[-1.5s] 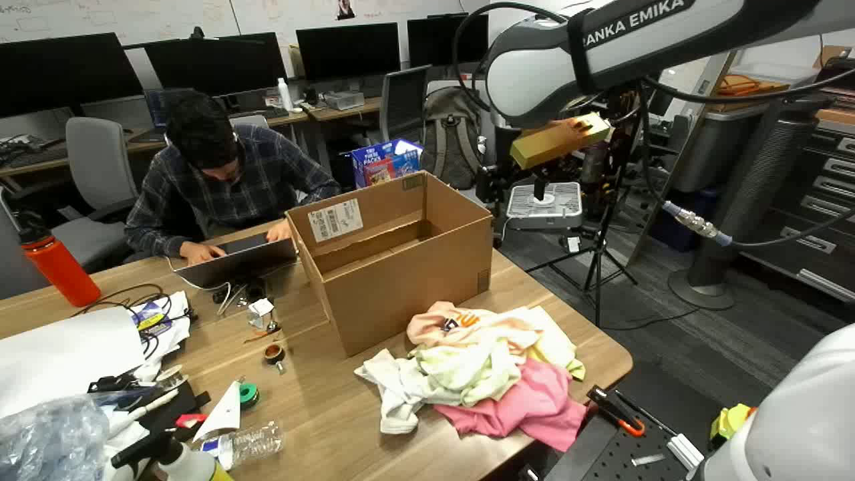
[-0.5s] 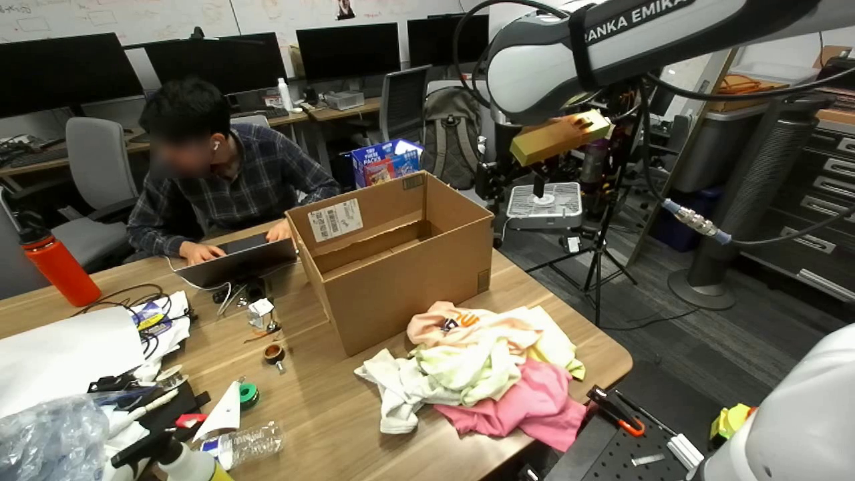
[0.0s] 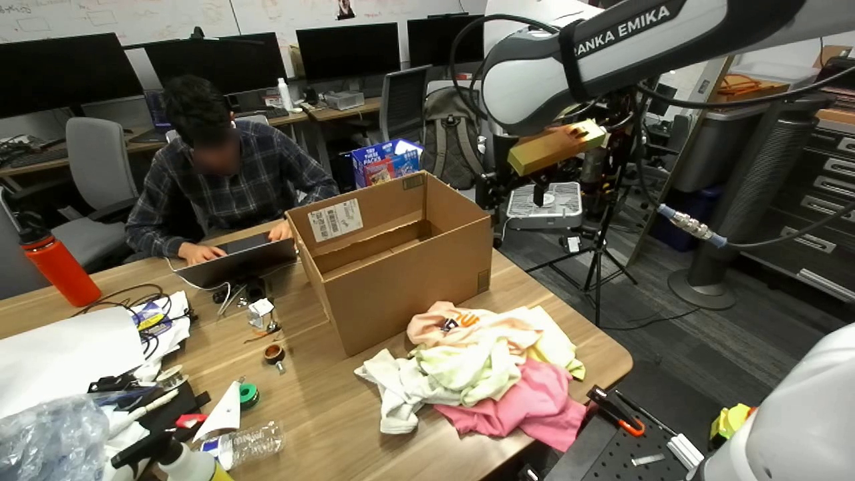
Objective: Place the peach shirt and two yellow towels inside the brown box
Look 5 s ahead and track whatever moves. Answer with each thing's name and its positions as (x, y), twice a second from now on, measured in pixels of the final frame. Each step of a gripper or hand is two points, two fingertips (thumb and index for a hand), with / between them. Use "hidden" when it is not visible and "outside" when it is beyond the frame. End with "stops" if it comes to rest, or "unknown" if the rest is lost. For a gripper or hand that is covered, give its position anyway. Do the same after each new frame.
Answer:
hand on the left: (215, 250)/(226, 254) (209, 254)/(213, 264) (202, 259)/(199, 274) (196, 263)/(187, 283) stops
gripper: (538, 205)/(498, 221) (545, 219)/(507, 238) (549, 234)/(512, 253) (546, 246)/(511, 262) (540, 265)/(505, 281) (530, 287)/(497, 305) (512, 301)/(480, 319) (499, 298)/(465, 310) (500, 295)/(466, 304) (511, 298)/(477, 305) (516, 302)/(482, 310)

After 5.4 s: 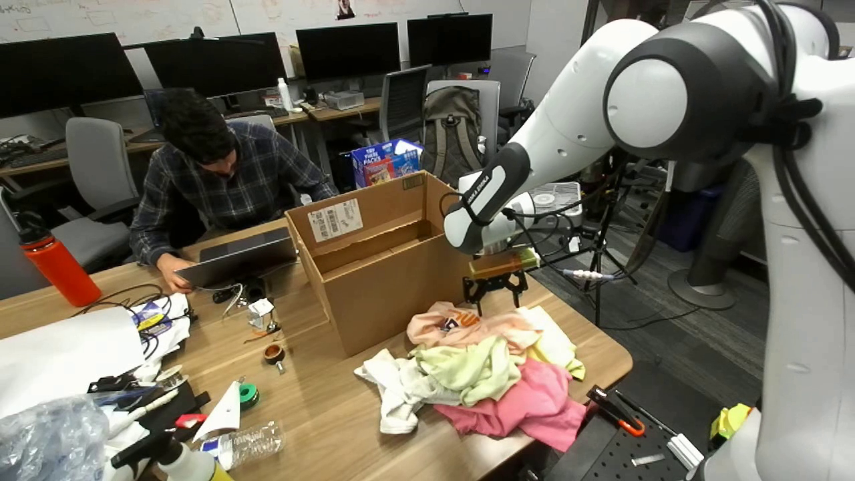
hand on the left: (192, 265)/(188, 285) (192, 265)/(188, 285) (192, 265)/(188, 285) (192, 265)/(187, 283) (218, 254)/(205, 263) (222, 254)/(206, 261) (220, 254)/(206, 261) (218, 252)/(211, 258) (228, 251)/(216, 257) stops
hand on the right: outside outside outside outside (275, 219)/(281, 227) (264, 234)/(268, 241) stops
gripper: (517, 306)/(483, 314) (515, 305)/(482, 312) (525, 307)/(492, 313) (524, 313)/(490, 318) (522, 320)/(487, 324) (514, 321)/(478, 323) (516, 311)/(481, 312) (521, 318)/(486, 318) (525, 326)/(490, 326) (521, 329)/(497, 329) (508, 325)/(504, 325)

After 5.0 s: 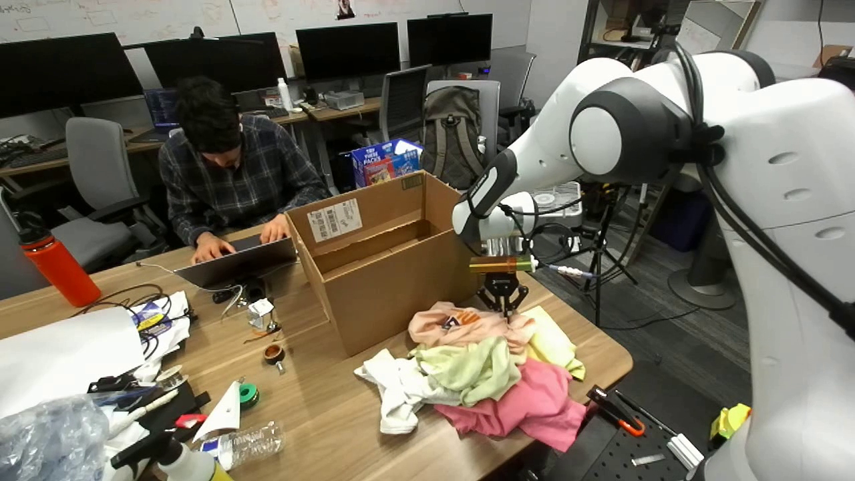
peach shirt: (470, 329) (465, 322) (465, 305) (466, 291) (454, 270) (434, 247) (414, 212) (388, 191) (373, 184) (354, 171) (336, 154)
gripper: (508, 325)/(504, 325) (496, 307)/(493, 307) (484, 274)/(481, 274) (478, 255)/(475, 255) (464, 217)/(461, 217) (444, 181)/(440, 181) (422, 135)/(418, 134) (391, 102)/(387, 100) (372, 97)/(368, 95) (353, 81)/(350, 79) (314, 49)/(310, 47)

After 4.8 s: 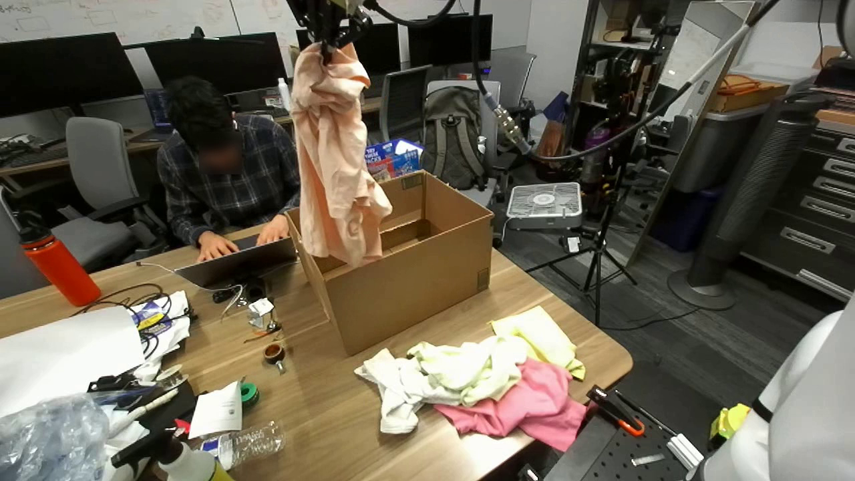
peach shirt: (337, 158) (336, 149) (337, 140) (349, 159) (367, 274) stops
gripper: (327, 60)/(323, 58) (309, 48)/(305, 46) (332, 58)/(329, 56) (346, 56)/(340, 52) (369, 63)/(341, 46) (408, 62)/(370, 46) (456, 70)/(415, 60) (512, 103)/(469, 105) (577, 142)/(536, 158) (595, 168)/(566, 196) (591, 188)/(568, 219)

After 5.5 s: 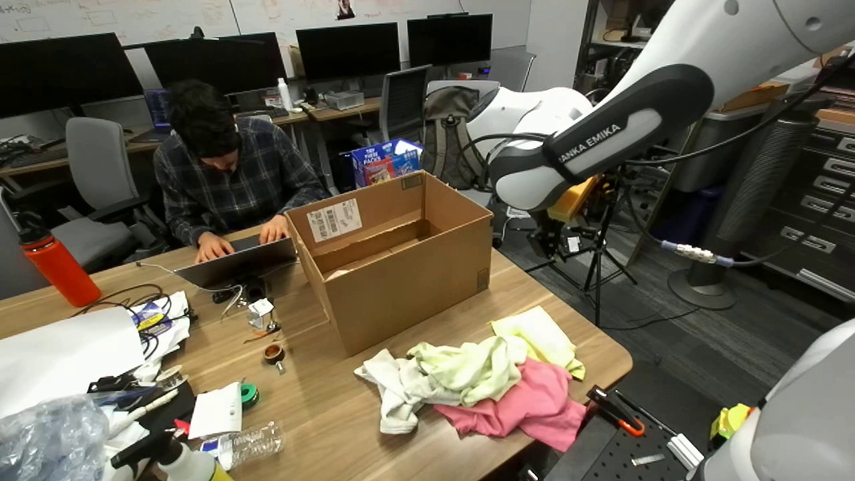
hand on the left: (232, 251)/(223, 255) (235, 251)/(223, 255) (237, 251)/(225, 255) (239, 250)/(227, 254) (238, 247)/(230, 253) (237, 243)/(233, 251) (239, 240)/(240, 249) (242, 236)/(248, 244) stops
gripper: (585, 226)/(564, 258) (575, 267)/(556, 301) (550, 288)/(526, 316) (525, 292)/(497, 313) (522, 305)/(495, 324) (534, 322)/(508, 343) (534, 331)/(508, 354) (525, 347)/(498, 371) (490, 341)/(460, 359) (488, 326)/(461, 345) (507, 322)/(482, 343)

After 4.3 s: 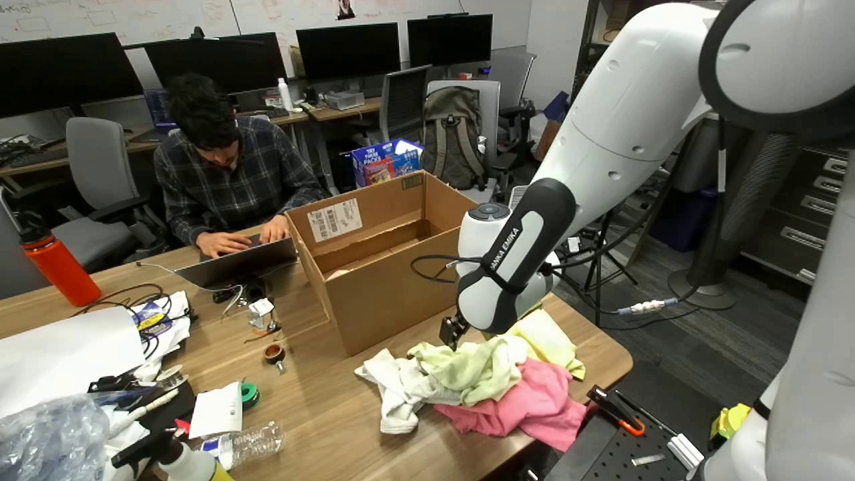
pale yellow-green towel: (469, 369) (470, 369) (471, 370) (473, 371) (475, 373) (474, 373) (474, 372) (474, 371) (474, 370) (469, 354) (463, 338)
hand on the left: (243, 237)/(250, 244) (243, 237)/(249, 244) (242, 237)/(249, 244) (242, 235)/(248, 244) (243, 233)/(249, 242) (243, 237)/(251, 242) (243, 237)/(251, 243) (242, 237)/(250, 244) (242, 238)/(250, 244) (239, 243)/(239, 249) (237, 249)/(228, 253)
gripper: (483, 330)/(454, 348) (499, 323)/(473, 344) (513, 323)/(488, 345) (525, 336)/(497, 359) (529, 346)/(501, 371) (517, 357)/(488, 381) (520, 355)/(491, 377) (517, 357)/(497, 372) (506, 361)/(503, 363) (492, 341)/(490, 342) (462, 294)/(460, 294)

